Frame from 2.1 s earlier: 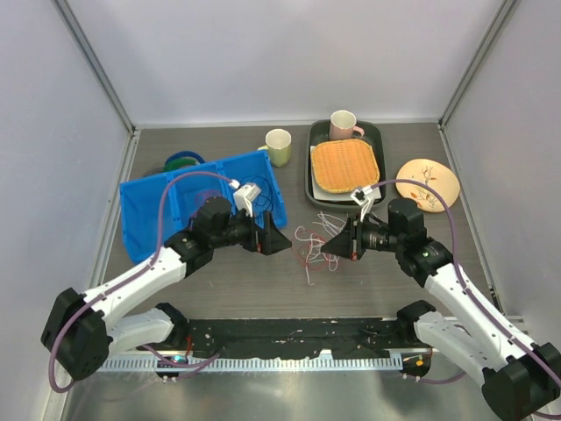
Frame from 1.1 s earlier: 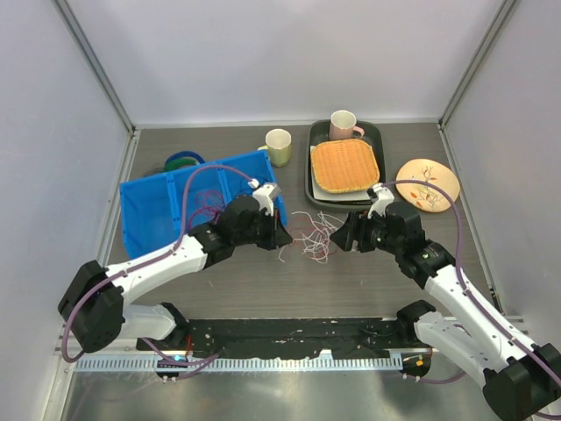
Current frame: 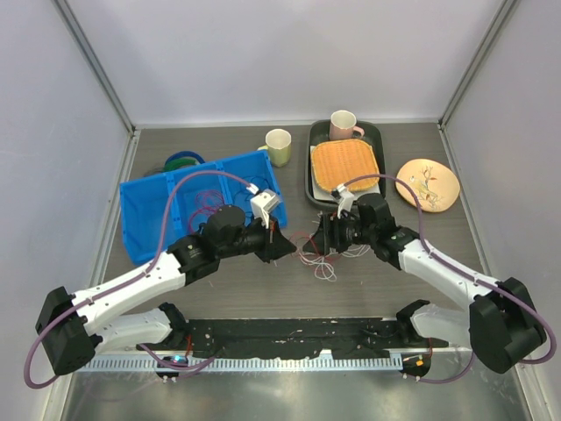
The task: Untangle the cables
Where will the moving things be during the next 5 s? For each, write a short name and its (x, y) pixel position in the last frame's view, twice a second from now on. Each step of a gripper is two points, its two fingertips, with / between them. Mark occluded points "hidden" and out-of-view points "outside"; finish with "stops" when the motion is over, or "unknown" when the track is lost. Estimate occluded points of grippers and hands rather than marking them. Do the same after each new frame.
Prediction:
thin red cable: (311, 248) (305, 246) (287, 220) (263, 193) (249, 184) (265, 192) (267, 196) (274, 191) (296, 214) (312, 224) (320, 227)
white cable: (331, 255) (331, 249) (338, 240) (340, 237) (337, 238) (322, 238) (325, 242) (322, 243) (328, 248) (331, 249) (333, 248)
folded white cable: (336, 235) (334, 229) (336, 222) (339, 220) (339, 220) (337, 222) (344, 224) (344, 223) stops
white cable: (317, 261) (322, 256) (330, 244) (324, 238) (318, 239) (307, 247) (309, 249) (309, 249) (316, 257) stops
robot's left gripper: (295, 247)/(295, 247) (287, 241)/(288, 241) (243, 204)/(244, 204) (200, 167)/(201, 167) (175, 151)/(176, 151) (231, 188)/(232, 188) (229, 192)/(230, 193) (229, 193)/(230, 193) (274, 234)/(274, 235) (300, 253)/(313, 263) (303, 238)/(327, 254)
robot's right gripper: (304, 249)/(316, 244) (313, 259)/(316, 258) (343, 241)/(348, 241) (369, 249)/(373, 250) (367, 248)/(378, 250) (304, 251)/(318, 238) (291, 243)/(304, 231) (303, 227)/(303, 226) (309, 219)/(309, 218) (308, 225)/(308, 225) (310, 224)/(310, 224)

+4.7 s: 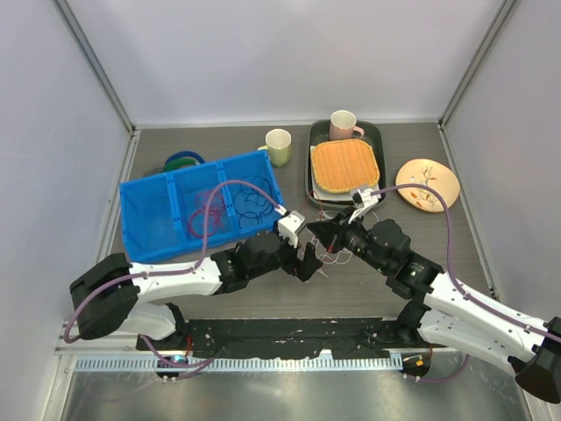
thin red cable: (319, 226) (320, 227) (321, 227) (313, 231) (299, 233) (288, 246) (284, 251) (282, 242) (249, 230) (216, 216) (211, 199)
white cable: (332, 247) (333, 248) (333, 248) (327, 245) (316, 243) (311, 245) (313, 246) (329, 243) (351, 242) (360, 242) (363, 242)
white cable: (319, 260) (319, 260) (319, 260) (314, 254) (304, 251) (299, 254) (301, 254) (313, 249) (327, 244) (332, 242) (334, 243)
robot's left gripper: (301, 245)/(322, 262) (306, 236)/(332, 252) (306, 229)/(326, 239) (316, 229)/(317, 229) (291, 229)/(292, 229) (286, 234)/(287, 234) (287, 236)/(288, 236) (271, 229)/(272, 229) (211, 216)/(212, 215) (164, 205)/(165, 205) (191, 193)/(192, 193)
robot's right gripper: (309, 224)/(310, 224) (312, 224)/(313, 224) (310, 223)/(310, 223) (312, 224)/(314, 224) (318, 235)/(335, 235) (290, 256)/(304, 251) (289, 249)/(292, 248) (319, 241)/(320, 241) (374, 245)/(375, 245) (390, 250)/(390, 250) (386, 245)/(390, 247)

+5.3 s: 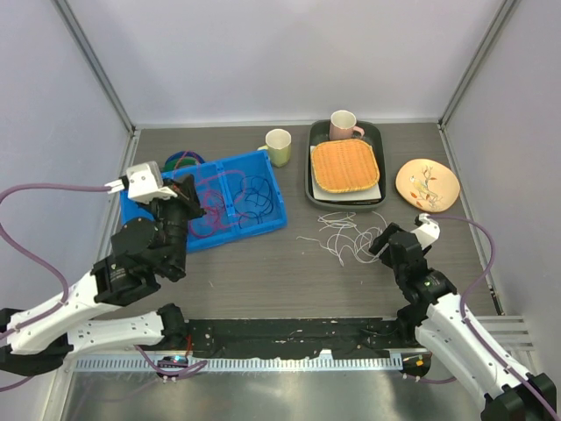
thin red cable: (213, 189) (213, 178) (214, 181) (211, 202) (209, 209) stops
white cable: (363, 242) (363, 242) (363, 242) (363, 242) (363, 242) (363, 242) (359, 239) (336, 235) (308, 233) (311, 220) (312, 213)
white cable: (334, 243) (334, 243) (334, 243) (334, 243) (334, 243) (334, 243) (333, 243) (322, 247) (303, 258) stops
robot's left gripper: (193, 174)/(194, 173) (191, 149)/(192, 149) (192, 156)/(193, 156) (196, 191)/(197, 191) (198, 208)/(200, 207) (189, 197)/(218, 184) (217, 221)/(243, 214) (243, 226)/(264, 230) (279, 241)/(299, 256) (290, 222)/(314, 235) (304, 203)/(326, 212)
robot's right gripper: (376, 240)/(398, 253) (374, 240)/(396, 252) (373, 240)/(396, 252) (373, 239)/(395, 251) (373, 239)/(395, 251) (371, 241)/(394, 252) (374, 246)/(375, 246) (319, 219)/(320, 219) (301, 225)/(301, 225) (304, 212)/(304, 212) (311, 200)/(311, 200)

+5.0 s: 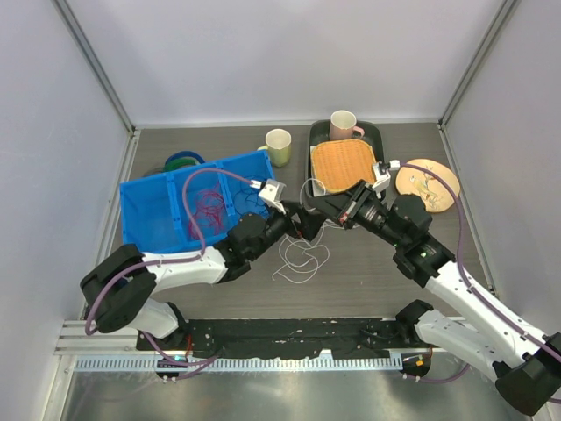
white cable: (312, 213) (314, 207) (306, 201) (287, 191) (250, 162) (243, 165) (223, 167) (202, 155) (170, 144) (155, 159) (144, 175)
folded white cable: (335, 223) (335, 223) (334, 222) (331, 221) (292, 240) (269, 244) (272, 251) (305, 255) (350, 260) stops
white cable: (301, 261) (301, 261) (301, 261) (300, 261) (285, 265) (252, 268) stops
robot's left gripper: (303, 204)/(326, 213) (317, 196)/(328, 200) (314, 199)/(314, 199) (280, 191)/(281, 191) (233, 139)/(234, 139) (236, 147)/(237, 147) (220, 147)/(221, 147) (192, 139)/(193, 138) (165, 121)/(166, 121) (110, 112)/(111, 112) (107, 139)/(107, 139)
robot's right gripper: (310, 201)/(310, 201) (315, 197)/(315, 197) (317, 199)/(317, 200) (332, 207)/(347, 209) (315, 236)/(332, 233) (268, 251)/(284, 237) (254, 250)/(263, 240) (302, 239)/(302, 239) (348, 246)/(348, 246) (351, 247)/(351, 247) (351, 249)/(352, 249)

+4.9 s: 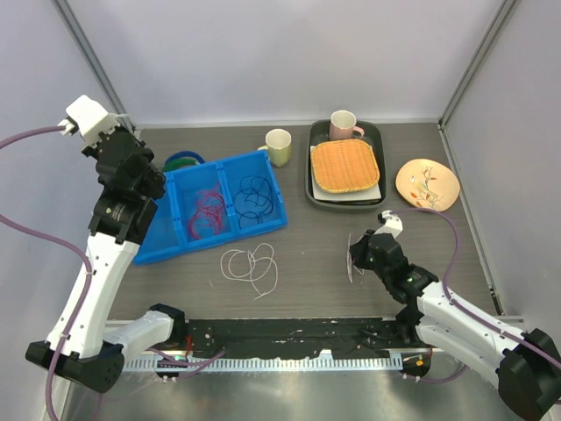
white cable: (142, 171) (154, 193) (162, 213) (154, 227) (151, 232) stops
folded white cable: (352, 260) (352, 260) (352, 261) (352, 261) (351, 261) (337, 257) (322, 246) (304, 239) (282, 218) (180, 220) (163, 232)
robot's left gripper: (103, 130)/(104, 129) (112, 162)/(113, 162) (134, 174)/(134, 173) (146, 211)/(146, 211) (143, 231)/(157, 213) (160, 215)/(182, 193) (269, 231)/(286, 240) (295, 241)/(309, 249) (287, 230)/(288, 230) (182, 208)/(183, 207) (144, 234)/(162, 214)
robot's right gripper: (351, 248)/(352, 248) (351, 250)/(352, 250) (351, 250)/(351, 250) (350, 250)/(351, 250) (348, 251)/(349, 251) (336, 249)/(337, 249) (316, 230)/(317, 230) (300, 229)/(301, 229) (309, 224)/(315, 227) (304, 235)/(319, 236) (301, 239)/(317, 238)

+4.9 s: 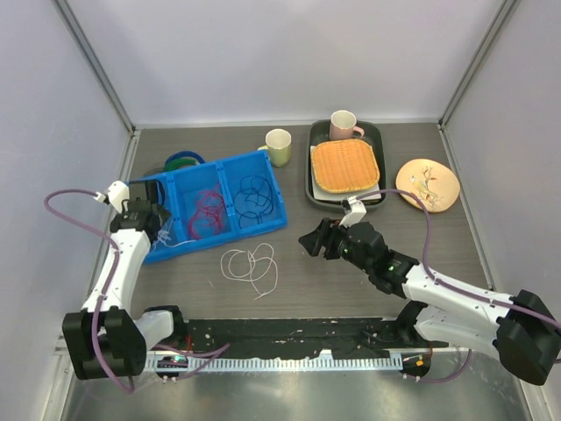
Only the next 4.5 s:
white cable: (250, 268) (250, 268) (250, 268) (251, 269) (251, 258) (211, 221) (179, 202) (177, 188) (207, 176) (197, 173)
robot's left gripper: (144, 233)/(158, 217) (164, 218)/(185, 196) (231, 248)/(261, 241) (239, 267)/(260, 265) (248, 241)/(249, 241) (200, 163)/(201, 162) (133, 129)/(134, 128) (147, 94)/(149, 94) (224, 116)/(225, 116) (200, 111)/(201, 111)
robot's right gripper: (300, 239)/(317, 238) (319, 230)/(340, 231) (348, 232)/(375, 239) (350, 236)/(377, 243) (350, 236)/(377, 243) (350, 235)/(377, 243) (352, 236)/(379, 243) (332, 243)/(357, 242) (272, 263)/(287, 240) (193, 214)/(210, 192)

